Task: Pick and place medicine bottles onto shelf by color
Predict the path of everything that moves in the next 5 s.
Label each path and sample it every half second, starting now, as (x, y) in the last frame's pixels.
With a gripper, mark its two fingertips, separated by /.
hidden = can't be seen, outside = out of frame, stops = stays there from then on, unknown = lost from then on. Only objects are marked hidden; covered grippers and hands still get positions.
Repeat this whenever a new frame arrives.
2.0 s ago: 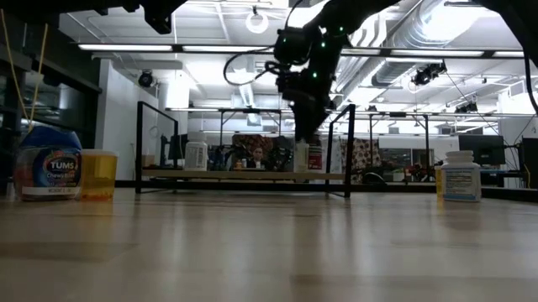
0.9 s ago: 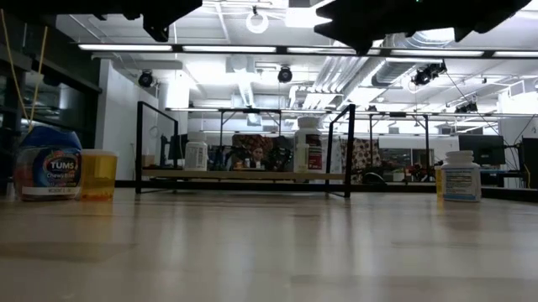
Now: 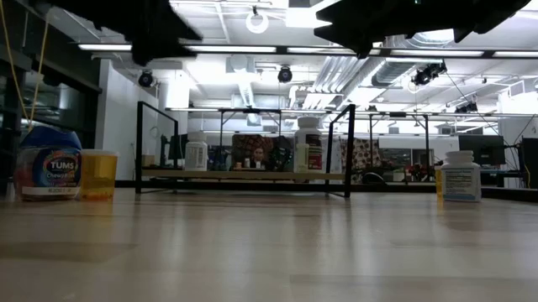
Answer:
robot's left gripper: (197, 58)/(204, 47) (152, 119)/(162, 116) (149, 122)/(154, 118) (153, 119)/(157, 118) (149, 123)/(153, 118) (150, 123)/(159, 117) (122, 145)/(135, 144) (108, 160)/(119, 160) (102, 161)/(114, 161) (97, 161)/(109, 160) (99, 161)/(107, 160)

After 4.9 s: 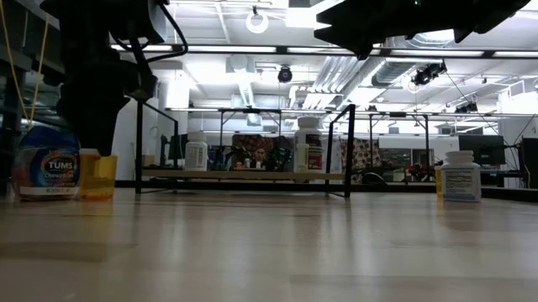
amber pill bottle with white cap: (98, 174) (121, 160) (183, 120) (189, 125) (192, 146) (194, 150) (196, 151) stops
robot's left gripper: (99, 161)/(107, 160) (120, 153)/(126, 150) (180, 111)/(186, 107) (182, 111)/(188, 109) (191, 136)/(195, 138) (191, 135)/(196, 138) (194, 136)/(199, 138) (193, 136)/(199, 139) (200, 112)/(208, 115) (244, 58)/(251, 45) outside

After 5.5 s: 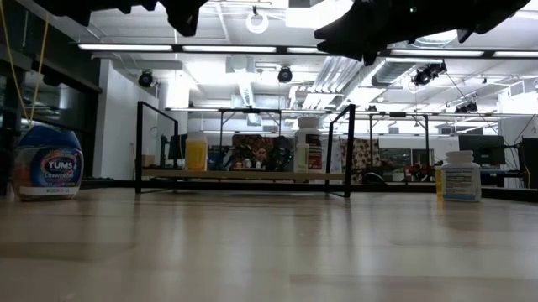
robot's left gripper: outside outside outside outside outside outside (227, 5)/outside stops
robot's right gripper: (315, 35)/(317, 47) (316, 43)/(321, 53) (380, 88)/(387, 94) (434, 132)/(445, 129) (427, 133)/(435, 131) (432, 135)/(439, 136) (419, 132)/(427, 133) (442, 138)/(454, 137) (443, 142)/(465, 135) (444, 147)/(464, 145) (460, 170)/(478, 170)

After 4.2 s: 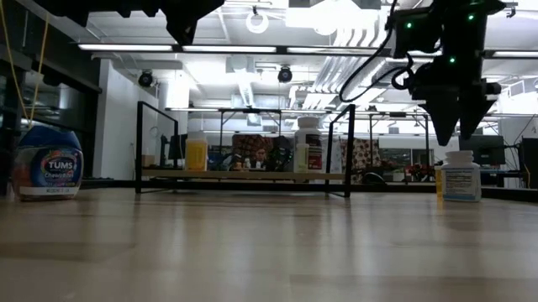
white bottle with light blue label: (461, 176) (461, 176) (461, 176) (461, 176) (456, 169) (363, 130) (285, 118) (282, 150) (283, 151) (285, 152) (288, 152)
robot's right gripper: (444, 145)/(466, 140) (445, 147)/(465, 147) (452, 174)/(468, 174) (455, 174)/(466, 173) (455, 163)/(460, 168) (368, 117)/(368, 128) (286, 113)/(288, 112) (282, 146)/(285, 143) (282, 146)/(286, 144) (285, 147)/(288, 146) (287, 148)/(292, 143)

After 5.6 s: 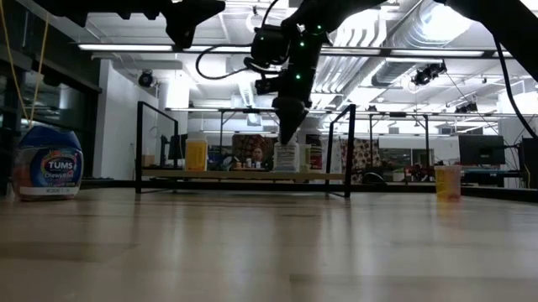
blue TUMS bottle: (48, 164) (48, 164) (48, 164) (48, 164) (48, 164) (48, 164) (49, 164) (51, 164) (55, 163) (64, 160) (125, 155)
robot's left gripper: (228, 10)/outside (227, 13)/outside (227, 15)/outside (228, 23)/outside (226, 38)/(226, 11) (145, 95)/(158, 82) (68, 118)/(88, 116) (39, 150)/(62, 154) (43, 163)/(64, 172) (63, 173)/(75, 178) (182, 114)/(192, 113)
robot's right gripper: (284, 145)/(289, 140) (284, 91)/(291, 91) (293, 32)/(297, 41) (341, 18)/(342, 38) (343, 30)/(346, 48) stops

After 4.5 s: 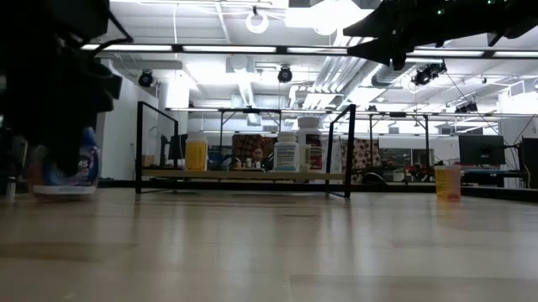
blue TUMS bottle: (64, 160) (125, 155) (186, 151) (234, 147) stops
robot's left gripper: (63, 173)/(75, 178) (182, 114)/(192, 113) (228, 127)/(238, 128) (224, 149)/(235, 151) (223, 149)/(233, 151) (221, 148)/(235, 152) (234, 117)/(248, 118) (252, 53)/(266, 49) (211, 20)/(214, 1) (200, 23)/(202, 6) (202, 16)/outside

